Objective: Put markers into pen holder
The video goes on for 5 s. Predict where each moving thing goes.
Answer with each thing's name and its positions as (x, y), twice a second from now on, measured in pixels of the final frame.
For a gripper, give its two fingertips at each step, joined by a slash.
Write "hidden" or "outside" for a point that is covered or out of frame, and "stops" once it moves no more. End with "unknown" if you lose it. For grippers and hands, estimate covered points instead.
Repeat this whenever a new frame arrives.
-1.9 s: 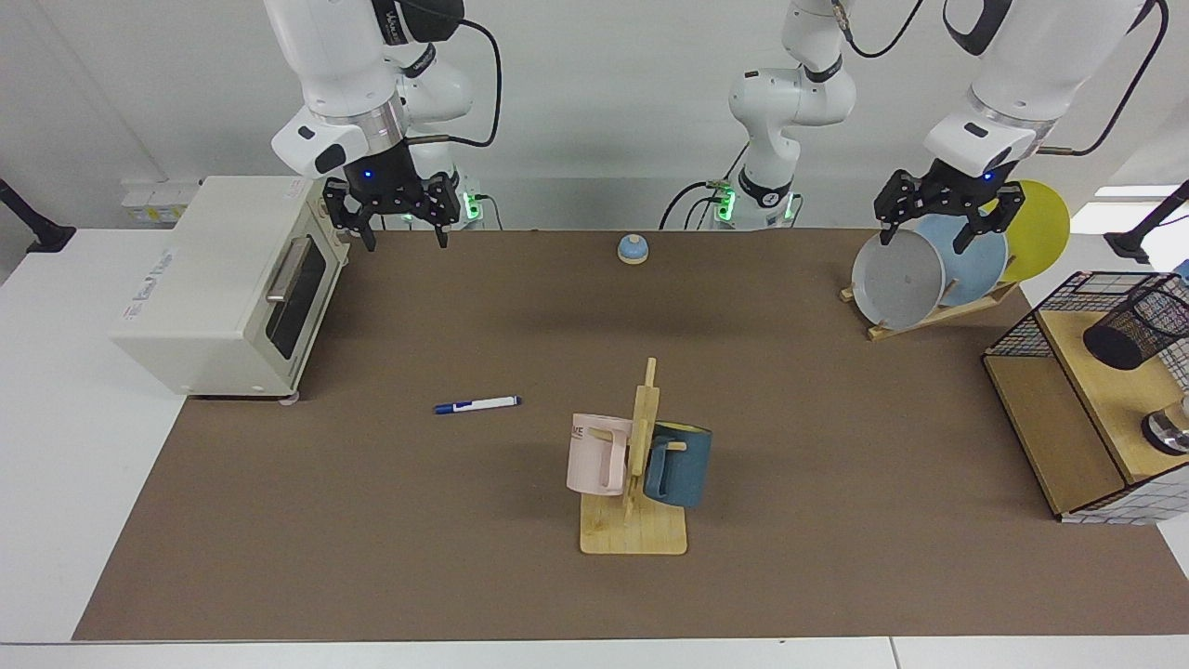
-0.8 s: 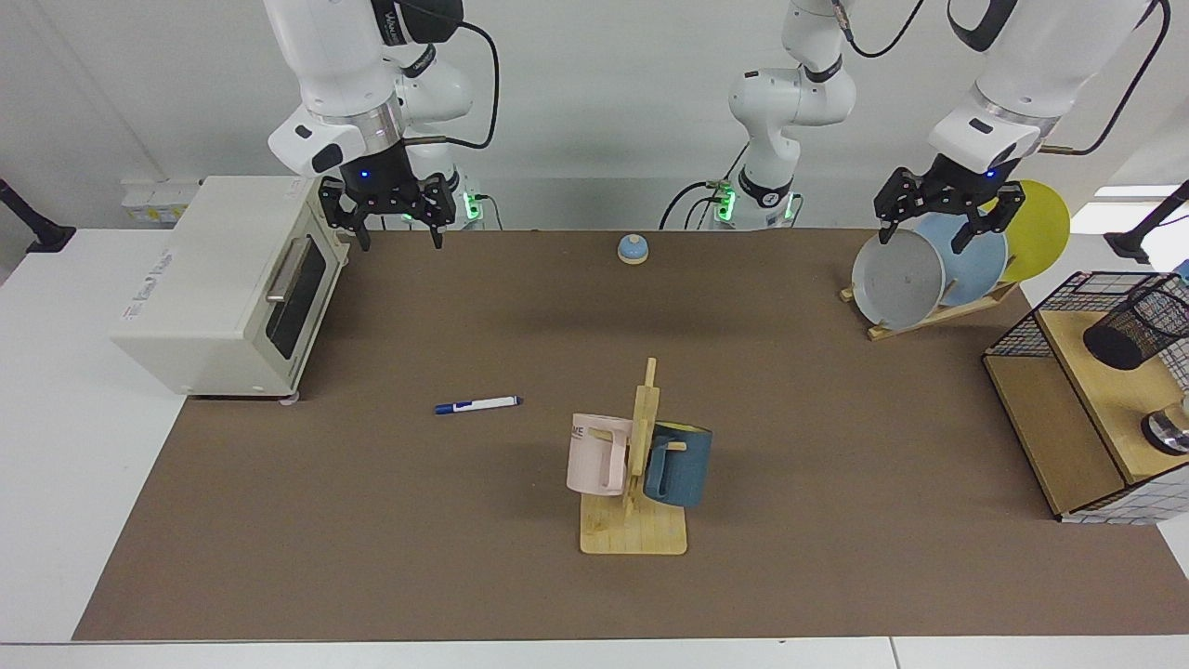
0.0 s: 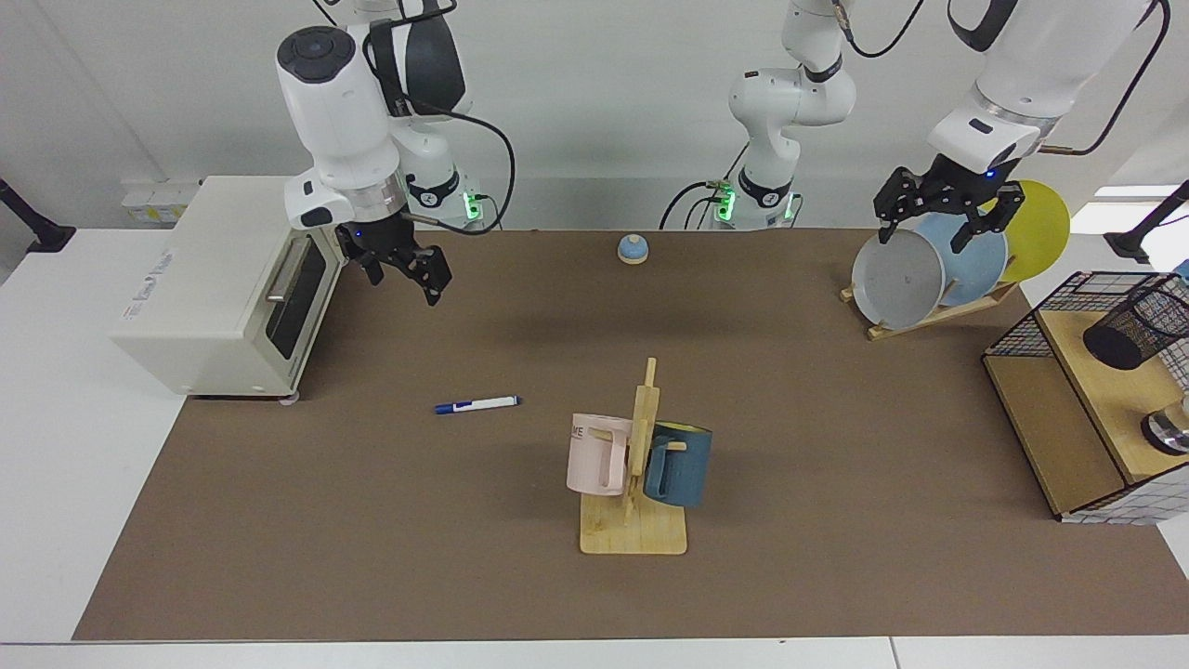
white marker with blue cap: (476, 403) (476, 403) (476, 403) (476, 403) (476, 403) (477, 406) (478, 409) (478, 396) (470, 338) (473, 271) (542, 234)
robot's right gripper: (382, 284)/(434, 303) (426, 340)/(447, 380) (458, 373)/(467, 417) (468, 391)/(476, 434) (467, 392)/(475, 435) (461, 400)/(465, 432) (464, 410)/(466, 424) (467, 405)/(469, 413) (459, 339)/(460, 347) (446, 273)/(448, 281) (528, 238)/(529, 245)

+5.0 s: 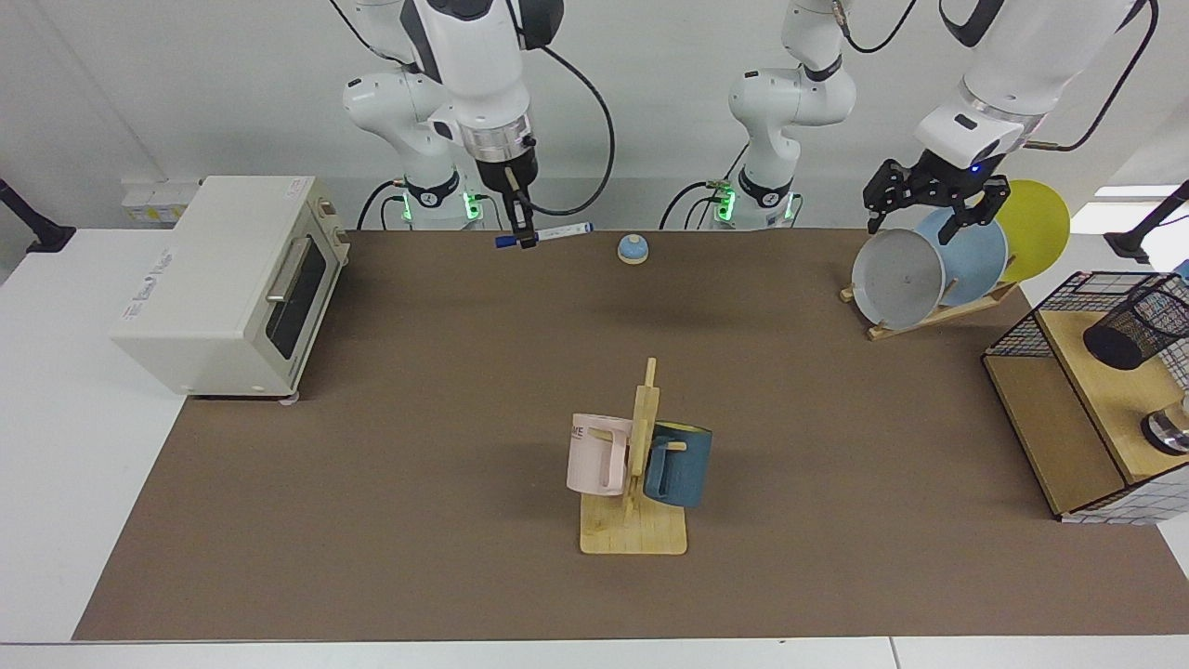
white marker with blue cap: (542, 234) (641, 204) (680, 230) (683, 230) (684, 230) (684, 232) (684, 236) (684, 239) (693, 247) (718, 259) (806, 278)
robot's left gripper: (873, 230)/(940, 240) (879, 221)/(938, 252) (825, 211)/(858, 253) (733, 200)/(752, 242) (700, 217)/(714, 258) (693, 227)/(704, 257) (693, 239)/(696, 248) (691, 241)/(695, 250) (697, 244)/(700, 253) (725, 256)/(730, 265) (813, 271)/(820, 279)
robot's right gripper: (528, 238)/(530, 245) (625, 207)/(626, 214) (665, 233)/(666, 240) (670, 232)/(671, 239) (669, 233)/(671, 240) (669, 234)/(670, 241) (670, 242)/(671, 249) (670, 230)/(675, 255) (619, 246)/(637, 285) (497, 282)/(538, 312) (434, 258)/(491, 270)

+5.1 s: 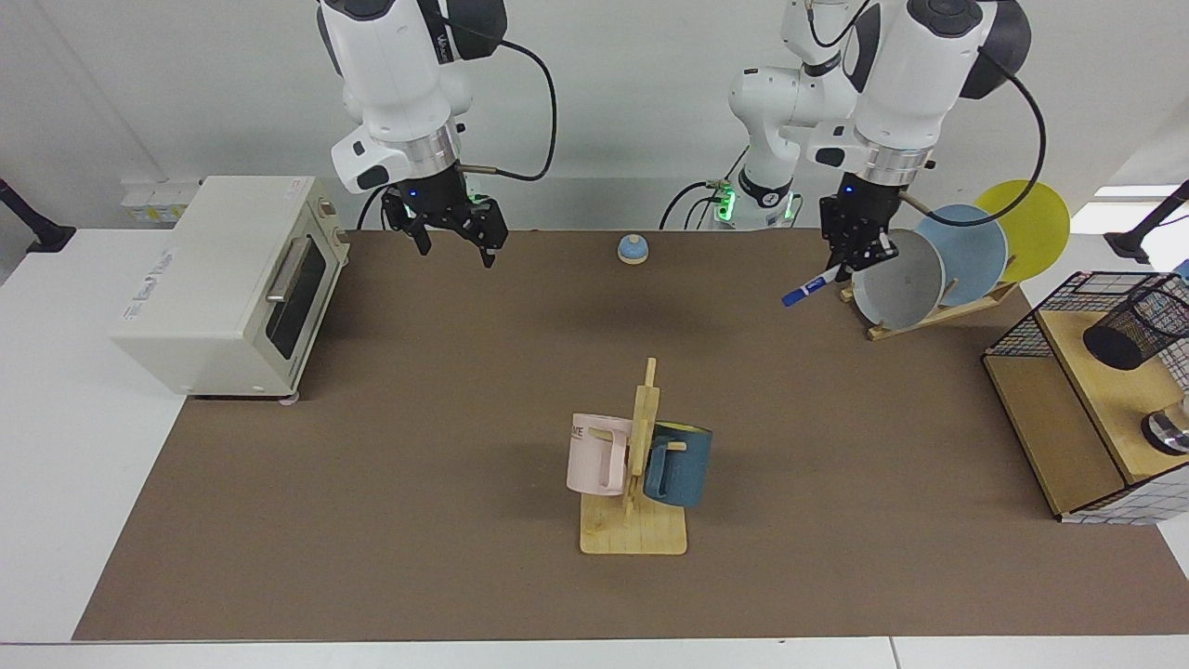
white marker with blue cap: (821, 281) (967, 270) (1116, 255) hidden hidden hidden hidden (1176, 322) (1163, 324) (1148, 328) (1138, 331)
robot's left gripper: (835, 272)/(842, 280) (984, 253)/(994, 259) (1153, 213)/(1166, 218) outside outside outside outside outside outside outside (1179, 300)/(1183, 310)
robot's right gripper: (430, 252)/(488, 262) (376, 243)/(440, 247) (360, 247)/(424, 250) (362, 247)/(426, 250) (357, 247)/(422, 251) stops

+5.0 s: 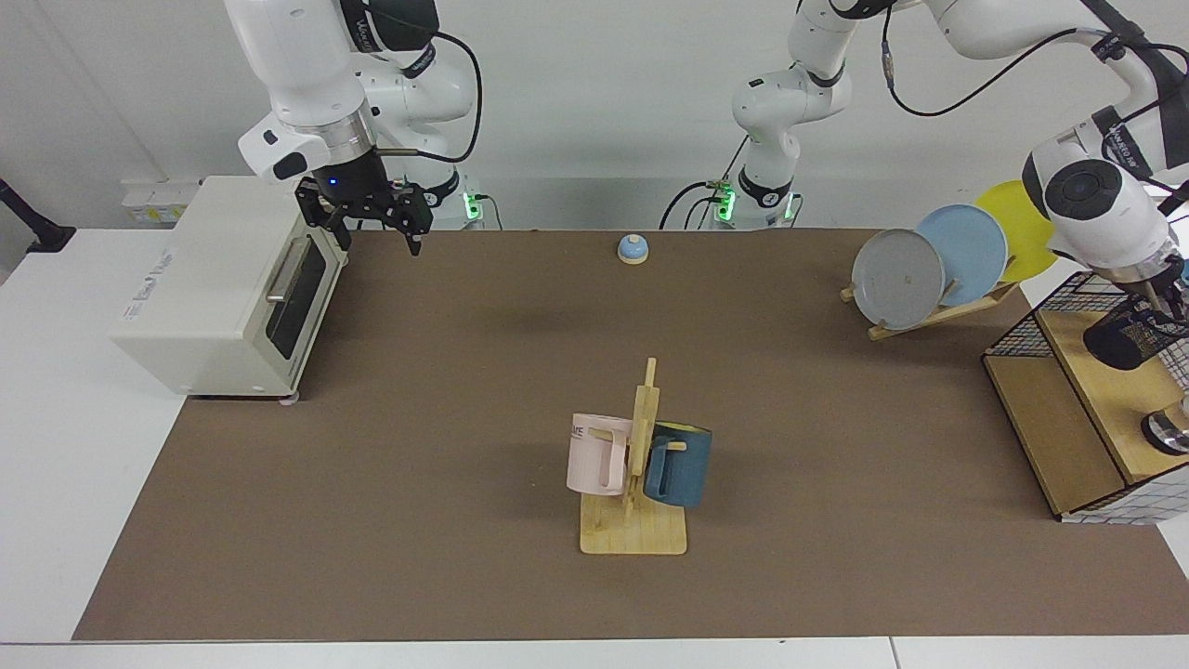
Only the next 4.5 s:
robot's left gripper: (1178, 300)/(1183, 310) (1176, 299)/(1180, 310) (1173, 289)/(1185, 316) outside outside (1111, 209)/(1153, 241) (991, 211)/(1057, 243) (907, 211)/(975, 230) stops

